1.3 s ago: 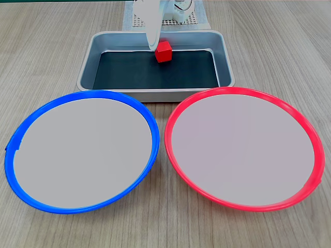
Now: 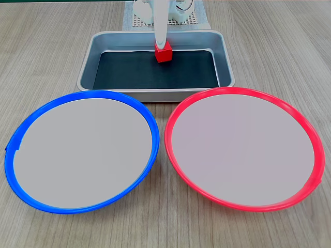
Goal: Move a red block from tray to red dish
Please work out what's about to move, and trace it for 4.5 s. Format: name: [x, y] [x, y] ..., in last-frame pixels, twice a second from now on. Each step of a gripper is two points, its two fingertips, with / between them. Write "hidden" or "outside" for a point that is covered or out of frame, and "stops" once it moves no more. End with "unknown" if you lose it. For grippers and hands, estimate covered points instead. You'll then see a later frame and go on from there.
red block: [163, 52] [163, 52] [163, 52] [191, 86] [225, 130] [252, 164] stops
white robot gripper: [161, 48]/[161, 49] [154, 52]/[167, 52] [148, 56]/[173, 55] [170, 88]/[202, 87] [200, 126]/[237, 127] [216, 144]/[252, 146] [177, 82]/[187, 82] [162, 52]/[162, 53] [163, 49]/[163, 50] [163, 49]/[163, 50]

